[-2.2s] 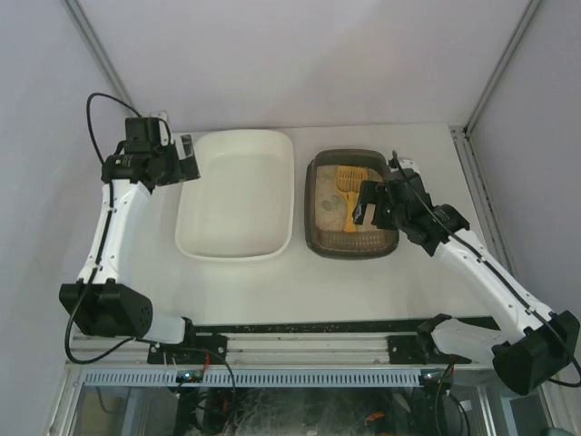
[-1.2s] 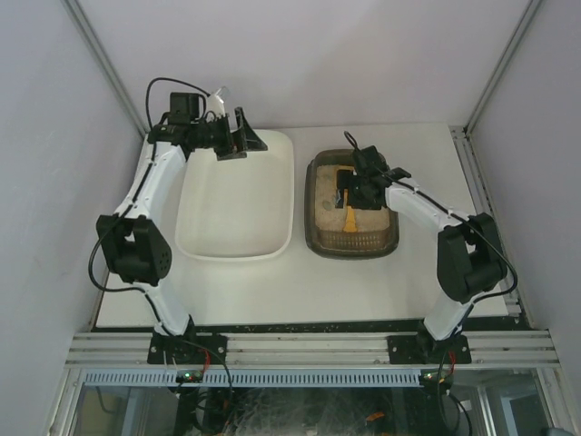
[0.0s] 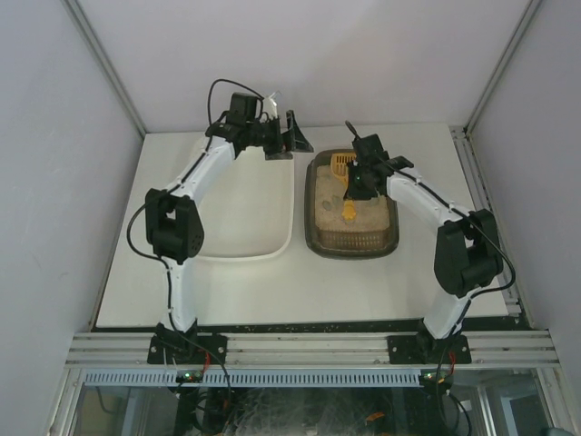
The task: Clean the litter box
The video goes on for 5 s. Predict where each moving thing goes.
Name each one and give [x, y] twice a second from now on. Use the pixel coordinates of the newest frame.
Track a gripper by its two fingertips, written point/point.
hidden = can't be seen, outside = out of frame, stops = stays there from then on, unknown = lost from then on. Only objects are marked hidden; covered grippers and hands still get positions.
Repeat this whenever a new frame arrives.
yellow slotted litter scoop: [347, 179] [336, 182] [332, 183] [329, 183] [328, 182] [326, 182] [325, 181] [323, 182] [331, 185] [353, 189] [355, 195]
robot's left gripper: [294, 157]/[313, 150] [310, 164]/[324, 161] [310, 168]/[320, 166] [316, 169]/[316, 169] [313, 168]/[313, 168] [311, 165]/[311, 165] [310, 166]/[310, 166] [301, 177]/[301, 177] [292, 184]/[300, 169] [267, 150]/[285, 131] [298, 190]/[319, 171]
robot's right gripper: [350, 198]/[352, 198] [343, 205]/[345, 205] [336, 206]/[338, 206] [331, 213]/[349, 214] [329, 214]/[342, 219] [324, 208]/[333, 213] [326, 210]/[328, 212] [333, 212]/[336, 213] [341, 212]/[343, 213] [358, 212]/[363, 213] [364, 225]/[369, 226]

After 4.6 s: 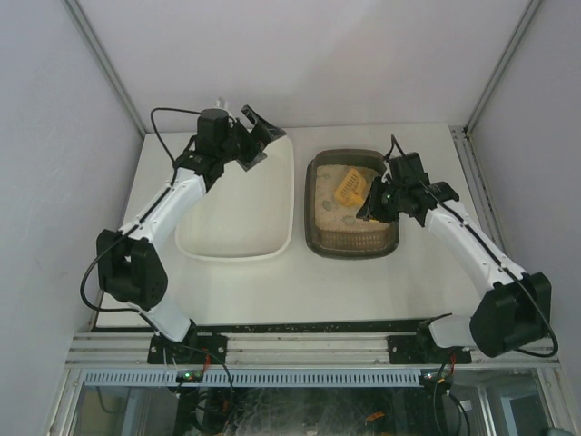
yellow slotted litter scoop: [356, 193] [355, 196] [355, 197] [358, 198] [363, 199] [359, 197] [359, 203] [361, 204] [363, 200] [348, 192] [302, 191]
small grey litter clump: [336, 198] [336, 198] [336, 198] [342, 198] [349, 196] [346, 196] [347, 201] [348, 201] [350, 195] [335, 188] [290, 191]
robot's left gripper: [267, 154]/[284, 133] [301, 191]/[323, 171] [296, 194]/[319, 177] [272, 154]/[301, 146] [211, 157]/[242, 156] [191, 176]/[223, 179] [199, 183]/[229, 188] [202, 186]/[232, 192] [203, 187]/[233, 193] [201, 188]/[231, 194] [173, 192]/[204, 189]
robot's right gripper: [360, 216]/[365, 217] [363, 224]/[368, 225] [352, 217]/[356, 218] [364, 224]/[368, 225] [362, 228]/[364, 230] [363, 228]/[365, 230] [362, 231]/[364, 233] [360, 230]/[361, 233] [357, 228]/[358, 231] [356, 226]/[357, 228] [317, 228]/[319, 229]

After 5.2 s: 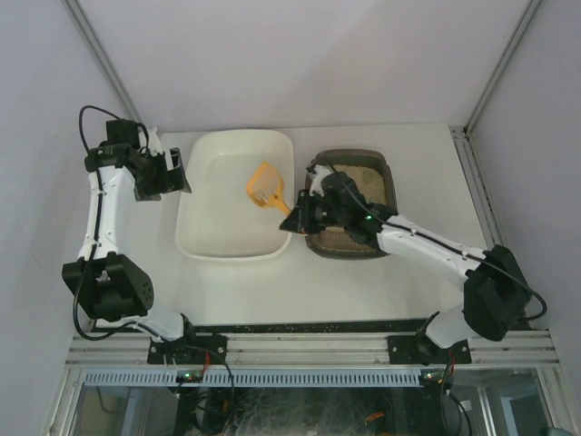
yellow slotted litter scoop: [271, 193] [263, 203] [267, 208] [309, 207] [352, 205] [344, 204] [334, 197] [342, 203] [351, 208] [362, 208] [352, 201]
small grey litter clump: [260, 195] hidden hidden hidden [251, 224] stops
small grey litter clump: hidden hidden [327, 205] [327, 205] [327, 205] [322, 201] [315, 197] [326, 200] [337, 204] [350, 199] [343, 191]
robot's left gripper: [162, 197]/[190, 190] [159, 196]/[188, 188] [160, 193]/[190, 187] [242, 177]/[271, 169] [301, 200]/[327, 186] [299, 201]/[324, 186] [272, 200]/[298, 186] [255, 197]/[282, 186] [223, 198]/[253, 191] [207, 196]/[239, 194] [207, 198]/[238, 197]
robot's right gripper: [282, 227]/[285, 227] [259, 242]/[263, 239] [281, 237]/[285, 233] [358, 212]/[363, 211] [355, 233]/[360, 234] [338, 235]/[342, 236] [329, 226]/[332, 228] [332, 226]/[335, 228] [346, 236]/[348, 238] [349, 235]/[350, 237] [343, 228]/[343, 231]

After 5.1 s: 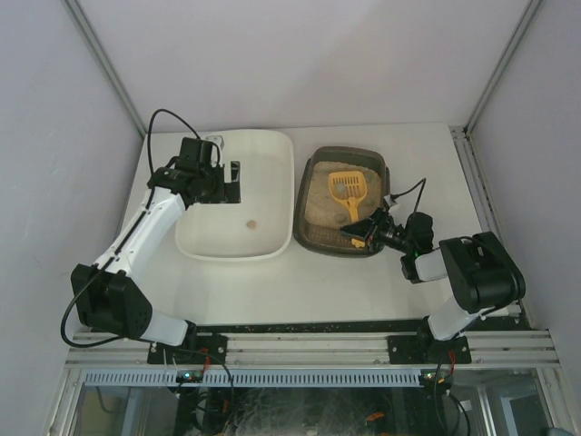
yellow slotted litter scoop: [350, 199] [348, 196] [342, 192] [308, 186] [265, 188] [261, 196] [262, 194] [273, 194] [312, 189] [347, 181] [344, 187]
small grey litter clump: [340, 189] [339, 188] [332, 186] [296, 184] [255, 184] hidden hidden hidden [278, 228] stops
robot's left gripper: [207, 197]/[238, 197] [208, 197]/[239, 198] [197, 195]/[228, 195] [173, 197]/[201, 190] [173, 203]/[199, 192] [168, 201]/[194, 192] [162, 187]/[189, 177] [153, 190]/[181, 176] [200, 160]/[224, 143] [283, 157]/[305, 144] [298, 160]/[317, 145]
robot's right gripper: [339, 228]/[339, 230] [342, 223]/[343, 225] [336, 223]/[338, 225] [303, 222]/[306, 223] [266, 229]/[271, 228] [280, 237]/[284, 234] [286, 231]/[290, 228] [290, 231]/[294, 227] [338, 215]/[343, 214] stops

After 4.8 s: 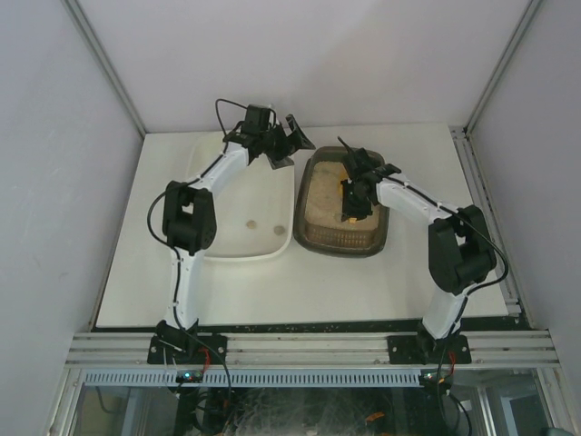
yellow slotted litter scoop: [347, 188] [338, 184] [329, 180] [324, 180] [325, 184] [325, 185] [326, 186] [328, 189] [331, 188] [333, 187] [344, 194]
small grey litter clump: hidden hidden hidden hidden hidden hidden hidden [316, 181] [319, 181] [321, 181] [333, 186]
small grey litter clump: hidden hidden hidden hidden hidden hidden hidden hidden hidden [326, 178] [337, 182]
robot's left gripper: [294, 162]/[314, 148] [303, 166]/[320, 149] [304, 166]/[320, 149] [305, 166]/[320, 150] [304, 166]/[320, 149] [304, 166]/[320, 150] [304, 166]/[320, 150] [303, 167]/[319, 152] [298, 170]/[315, 155] [293, 166]/[311, 151] [262, 167]/[288, 158]
robot's right gripper: [345, 219]/[350, 219] [332, 213]/[336, 213] [316, 217]/[320, 218] [309, 218]/[313, 219] [312, 218]/[314, 220] [310, 220]/[312, 221] [310, 217]/[312, 219] [316, 218]/[317, 221] [320, 219]/[321, 221] [321, 218]/[323, 220] [327, 217]/[328, 219]

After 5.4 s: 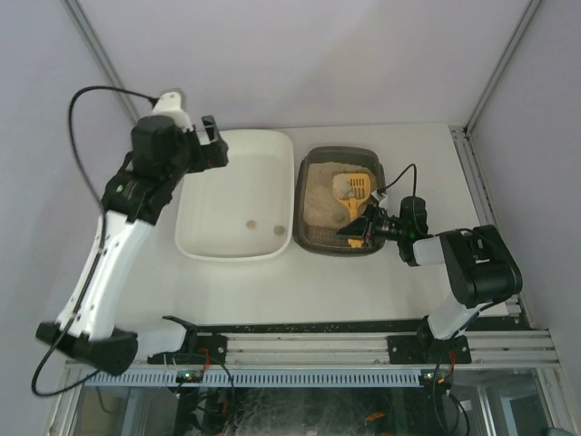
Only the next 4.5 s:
yellow slotted litter scoop: [352, 201] [351, 195] [349, 198] [350, 196] [352, 192] [347, 197] [340, 201] [337, 200] [307, 193] [272, 185]
small grey litter clump: [343, 190] [344, 185] [343, 189] [342, 187] [342, 183] [336, 188] [331, 193] [328, 193] [299, 190] [263, 185]
small grey litter clump: [346, 186] [346, 188] [346, 191] [346, 189] [346, 187] [346, 190] [345, 194] [341, 192] [310, 188] [273, 183]
robot's left gripper: [190, 149]/[226, 144] [162, 192]/[199, 197] [166, 200]/[203, 208] [168, 200]/[204, 209] [169, 202]/[205, 211] [170, 202]/[205, 211] [169, 202]/[205, 211] [170, 202]/[205, 211] [156, 203]/[192, 208] [134, 200]/[167, 194]
robot's right gripper: [336, 231]/[336, 234] [332, 226]/[332, 229] [330, 233]/[330, 235] [333, 233]/[334, 235] [331, 230]/[332, 231] [328, 232]/[329, 234] [326, 235]/[327, 237] [322, 235]/[323, 236] [305, 226]/[306, 228] [267, 234]/[271, 234]

